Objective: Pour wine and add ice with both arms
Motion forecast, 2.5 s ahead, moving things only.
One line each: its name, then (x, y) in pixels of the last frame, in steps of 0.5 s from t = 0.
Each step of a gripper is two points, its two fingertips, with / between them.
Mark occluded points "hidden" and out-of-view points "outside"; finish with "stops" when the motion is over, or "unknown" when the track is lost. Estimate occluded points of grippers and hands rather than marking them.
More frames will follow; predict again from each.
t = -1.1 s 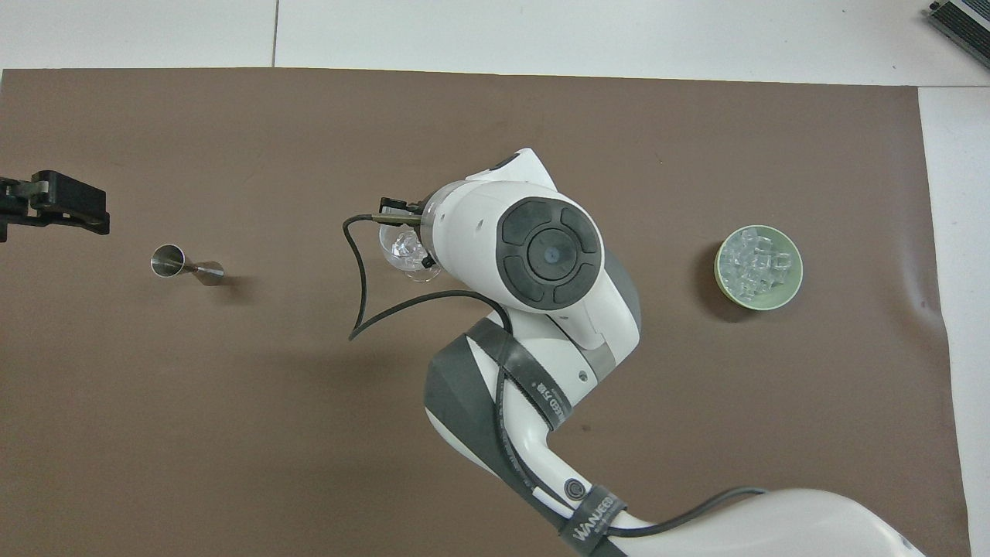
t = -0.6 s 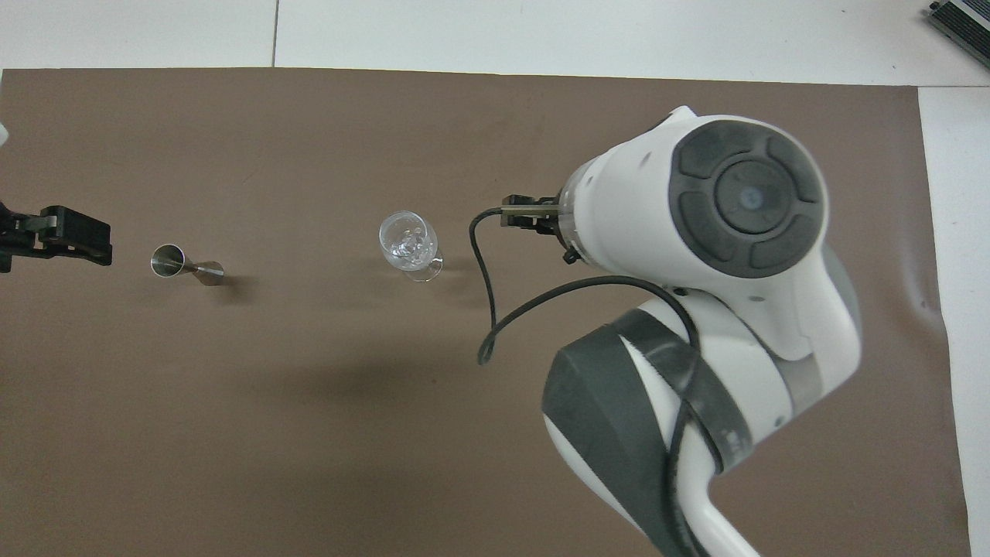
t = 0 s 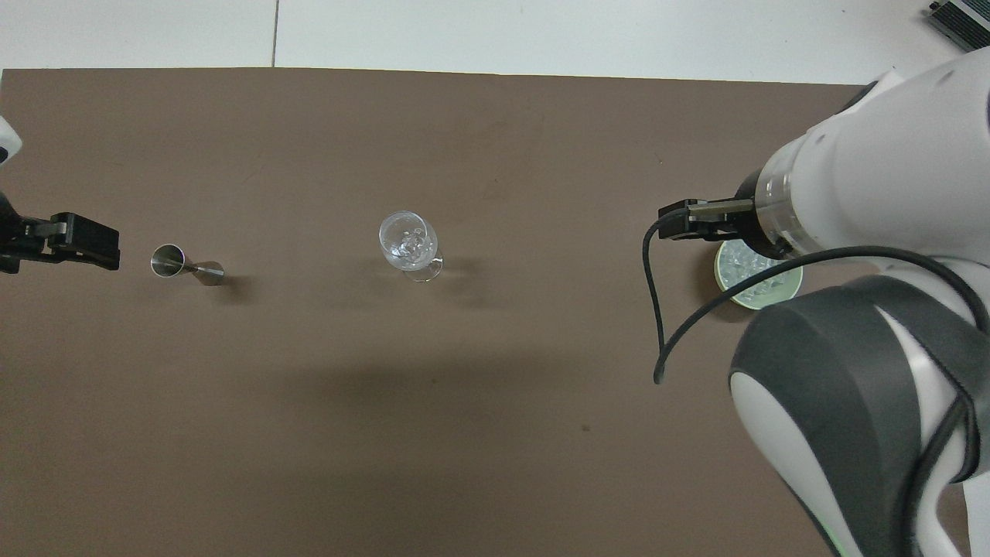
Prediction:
robot's left gripper: (92, 264)/outside (90, 266)/outside (105, 269)/(14, 271) (116, 270)/(28, 272) (124, 271)/(36, 272) (131, 272)/(43, 272)
robot's right gripper: (765, 228)/(677, 230) (843, 241)/(753, 241) (917, 268)/(822, 268) (901, 273)/(808, 275) (907, 283)/(816, 283) (899, 289)/(810, 288)

